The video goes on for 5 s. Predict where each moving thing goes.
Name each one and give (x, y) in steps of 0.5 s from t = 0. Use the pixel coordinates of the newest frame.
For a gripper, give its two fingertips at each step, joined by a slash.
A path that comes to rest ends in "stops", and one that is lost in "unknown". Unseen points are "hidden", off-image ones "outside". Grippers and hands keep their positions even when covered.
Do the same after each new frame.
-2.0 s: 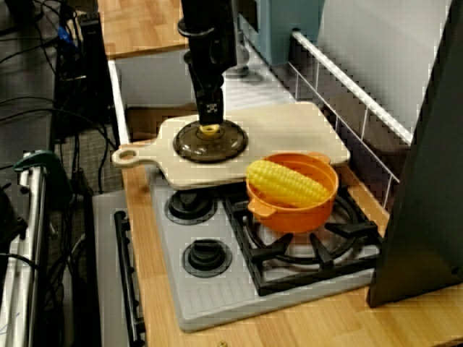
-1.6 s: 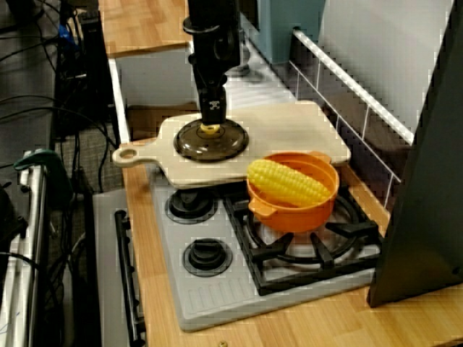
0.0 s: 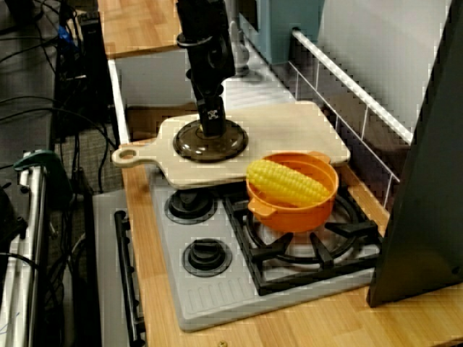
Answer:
glass lid with yellow knob: (211, 139) (211, 139) (211, 139) (207, 137) (210, 131) (217, 125) (239, 139) (259, 156) (275, 166) (285, 172) (283, 173)
black robot gripper: (213, 135)/(213, 113) (214, 138)/(213, 120) (213, 139)/(213, 126) (209, 135)/(208, 125) (213, 129)/(212, 118) (219, 122)/(217, 112) (242, 137)/(239, 125) (262, 154)/(259, 142) (281, 164)/(278, 151) (294, 172)/(290, 158) (295, 179)/(292, 164)

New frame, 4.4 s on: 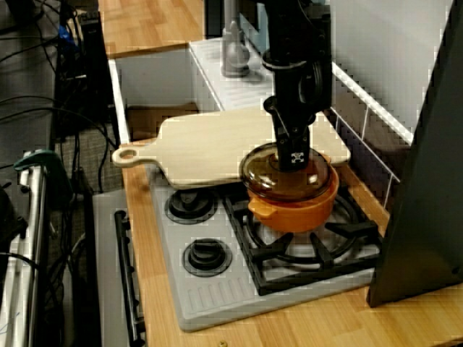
glass lid with yellow knob: (286, 171) (283, 173) (276, 171) (275, 164) (273, 157) (263, 126) (244, 94) (223, 95) (224, 124) (228, 130) (228, 130)
yellow corn cob: (287, 183) (287, 184) (280, 184) stops
orange pot: (292, 192) (292, 192) (286, 190) stops
black robot gripper: (294, 171)/(290, 157) (295, 177)/(291, 163) (287, 176)/(284, 162) (284, 166)/(281, 152) (281, 155)/(279, 143) (270, 122)/(267, 111) (249, 89)/(246, 79) (226, 91)/(224, 81) (227, 122)/(225, 111) (229, 127)/(228, 111) (236, 120)/(236, 99)

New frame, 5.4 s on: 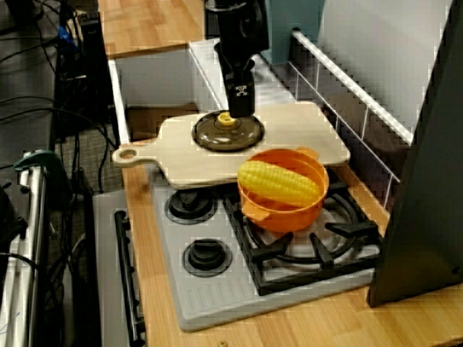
yellow corn cob: (278, 183) (278, 183) (278, 183) (278, 183) (278, 183) (278, 182) (271, 181) (274, 130) (285, 88) (301, 78) (300, 95)
black robot gripper: (242, 116)/(242, 92) (253, 139)/(253, 113) (265, 164)/(265, 135) (277, 188)/(277, 157) (281, 200)/(281, 167) (278, 207)/(281, 177) (271, 207)/(273, 181) (273, 153)/(275, 130) (286, 110)/(287, 89) (303, 99)/(302, 80) (306, 108)/(304, 87)

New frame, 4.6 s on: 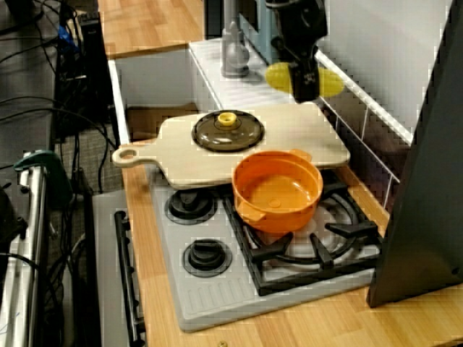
yellow corn cob: (304, 80) (299, 99) (294, 118) (290, 133) stops
black robot gripper: (307, 101)/(305, 82) (306, 110)/(304, 89) (305, 118)/(303, 96) (302, 122)/(300, 98) (291, 105)/(289, 81) (267, 107)/(266, 83) (234, 102)/(237, 79) (213, 101)/(228, 76) (215, 99)/(234, 74) (218, 108)/(238, 84) (218, 122)/(239, 97)

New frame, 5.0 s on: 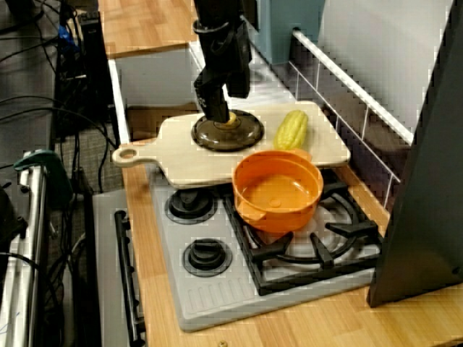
glass lid with yellow knob: (228, 130) (228, 130) (228, 130) (228, 130) (228, 130) (228, 130) (228, 130) (224, 130) (220, 109) (223, 103) (234, 116)
black robot gripper: (218, 122)/(239, 97) (215, 132)/(236, 108) (216, 122)/(237, 98) (220, 123)/(241, 100) (222, 124)/(243, 101) (220, 128)/(240, 106) (218, 131)/(234, 116) (217, 128)/(231, 116) (213, 106)/(227, 95) (214, 99)/(230, 88) (224, 114)/(240, 101)

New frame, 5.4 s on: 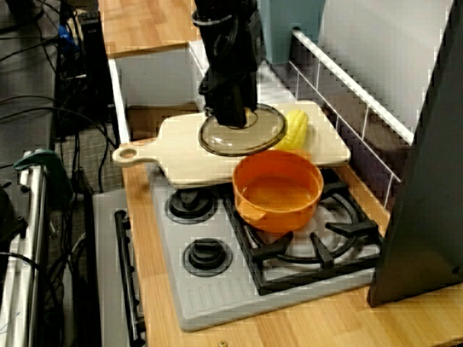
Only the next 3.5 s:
glass lid with yellow knob: (243, 129) (272, 146) (284, 154) (285, 162) (280, 169) (276, 175) (276, 179) (276, 179)
black robot gripper: (232, 127)/(248, 113) (263, 145)/(279, 130) (277, 152)/(293, 137) (277, 160)/(293, 145) (273, 167)/(289, 152) (268, 174)/(285, 156) (263, 178)/(284, 149) (260, 175)/(283, 140)

